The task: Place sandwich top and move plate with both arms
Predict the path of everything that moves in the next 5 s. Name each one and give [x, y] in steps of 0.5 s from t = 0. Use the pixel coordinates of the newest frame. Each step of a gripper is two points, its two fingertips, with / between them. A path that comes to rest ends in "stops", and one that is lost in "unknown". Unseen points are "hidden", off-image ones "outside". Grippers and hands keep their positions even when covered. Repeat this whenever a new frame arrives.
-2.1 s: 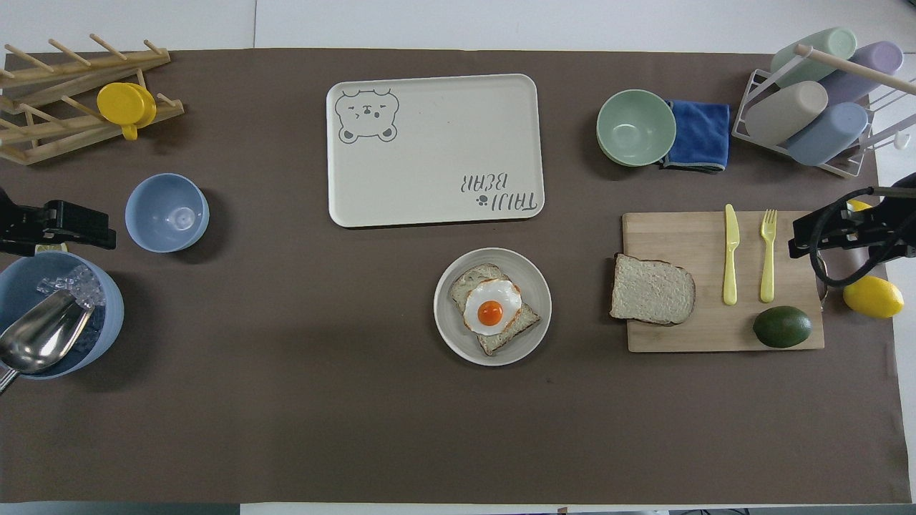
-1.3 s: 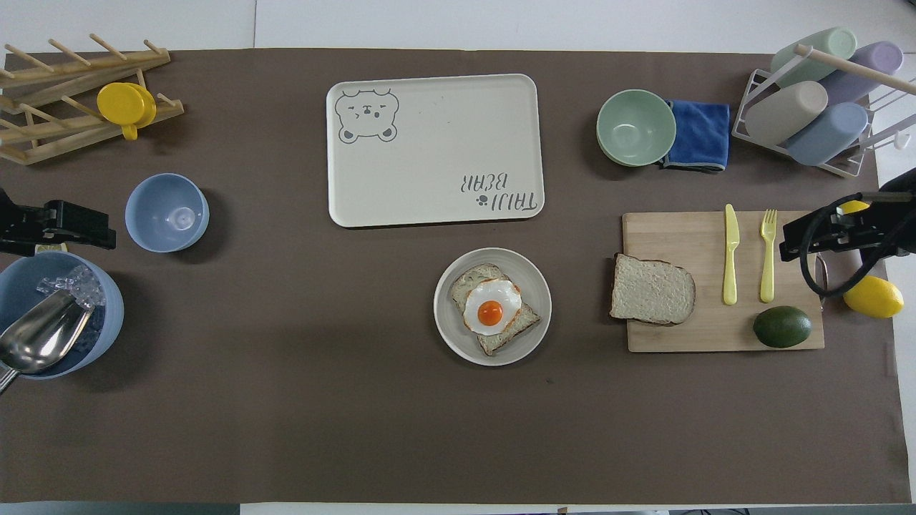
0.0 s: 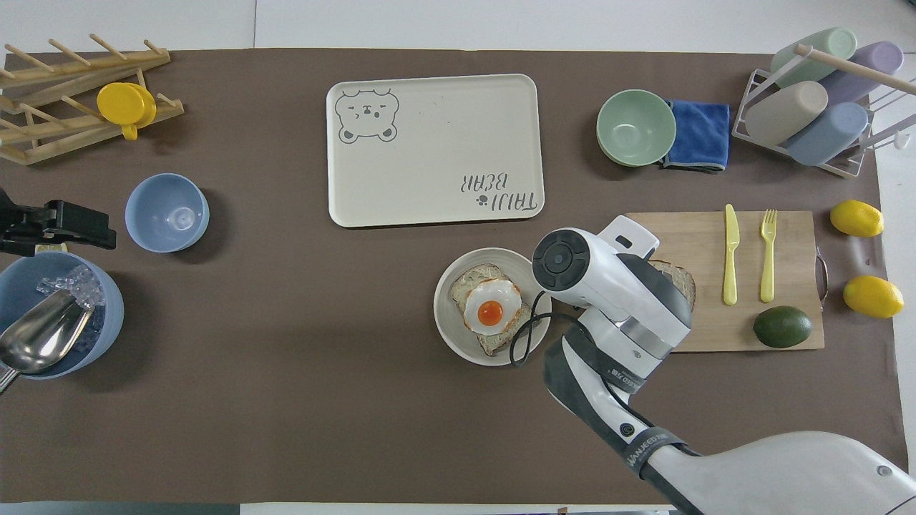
plain bread slice: [651, 290] [651, 290] [651, 290] [651, 290] hidden [501, 299] stops
robot's left gripper: [106, 237]/[29, 245] [106, 237]/[29, 245] [106, 237]/[29, 245] [106, 237]/[29, 245] [106, 237]/[29, 245] [106, 237]/[29, 245] [106, 237]/[29, 245] [106, 238]/[29, 245] [112, 244]/[36, 251] [161, 246]/[92, 260] [308, 270]/[253, 281]
robot's right gripper: [655, 288]/[603, 294] [652, 289]/[601, 295] [649, 291]/[611, 296] [640, 287]/[631, 289] [546, 285]/[541, 286] [517, 296]/[512, 298] [501, 302]/[496, 303] [496, 303]/[474, 310] [490, 307]/[439, 317] [631, 265]/[566, 262] [800, 272]/[725, 264]

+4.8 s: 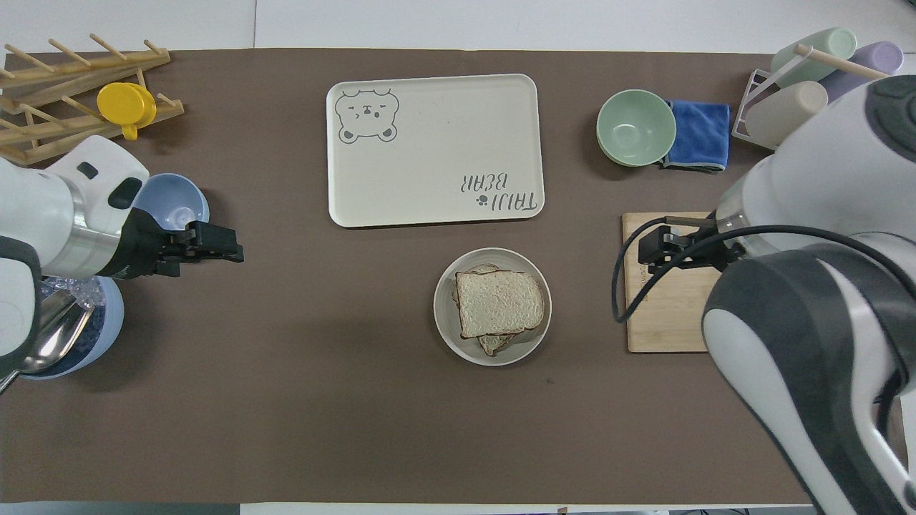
plain bread slice: [499, 302] [499, 302] [499, 302] [499, 302] [499, 302] [503, 304] [503, 305] [466, 235] [443, 158] [433, 143] [431, 142]
round white plate: [492, 306] [492, 306] [492, 306] [492, 306] [492, 306] [496, 308] [496, 309] [461, 242] [441, 169] [431, 154] [428, 153]
bread slice with egg topping: [494, 309] [494, 309] [494, 309] [494, 309] [494, 309] [497, 311] [497, 312] [462, 246] [443, 173] [433, 156] [431, 154]
robot's left gripper: [234, 250]/[174, 265] [373, 277]/[322, 286] [430, 293]/[382, 300] [448, 306]/[403, 311] [452, 310]/[422, 314] [447, 314]/[438, 316] [443, 314]/[441, 314] [398, 247]/[396, 247] [387, 183]/[385, 183] [379, 171]/[378, 172] [386, 169]/[368, 179]
robot's right gripper: [729, 275]/[656, 266] [822, 270]/[747, 261] [838, 260]/[764, 255] [868, 262]/[794, 254] [869, 251]/[796, 247] [884, 246]/[809, 244] [881, 246]/[807, 247] [893, 242]/[818, 244] [914, 237]/[837, 243] [908, 235]/[831, 238] [908, 235]/[830, 238]

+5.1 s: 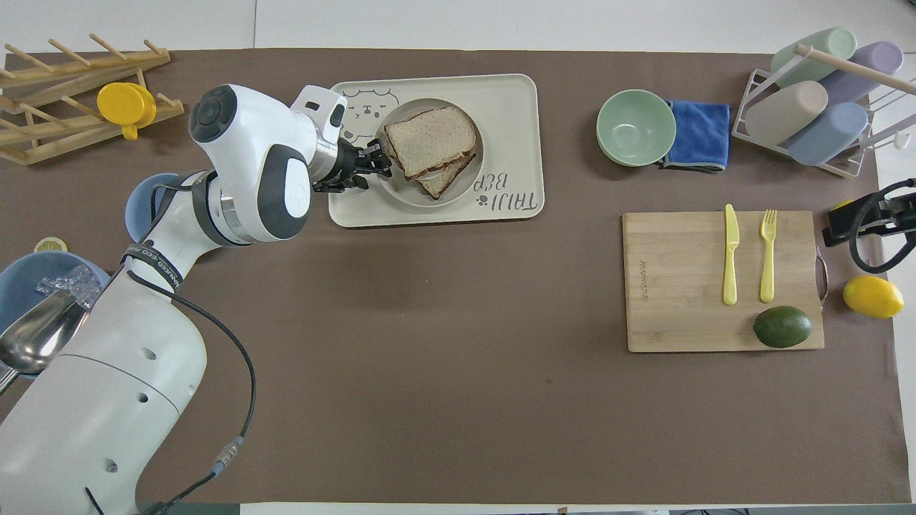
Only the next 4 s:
robot's left gripper: [386, 166]/[362, 179] [310, 133]/[268, 161] [223, 155]/[167, 179] [147, 188]/[77, 214] [107, 223]/[30, 241] [100, 243]/[20, 252] [111, 264]/[34, 273] [105, 253]/[26, 259] [104, 253]/[24, 259]

